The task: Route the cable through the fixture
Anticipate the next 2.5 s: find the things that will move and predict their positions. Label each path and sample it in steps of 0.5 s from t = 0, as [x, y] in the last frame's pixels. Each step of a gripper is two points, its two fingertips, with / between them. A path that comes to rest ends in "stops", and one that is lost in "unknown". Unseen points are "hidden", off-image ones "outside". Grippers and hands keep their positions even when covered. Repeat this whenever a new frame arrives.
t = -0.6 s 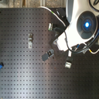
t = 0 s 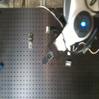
white cable with colored tape marks: [70, 35] [65, 36] [64, 37] [63, 40] [62, 39] [62, 39]
robot's right gripper: [66, 37]/[67, 36] [60, 35]/[60, 34] [55, 34]/[55, 33] [54, 38]/[54, 37] [54, 38]/[54, 37] [53, 36]/[53, 35]

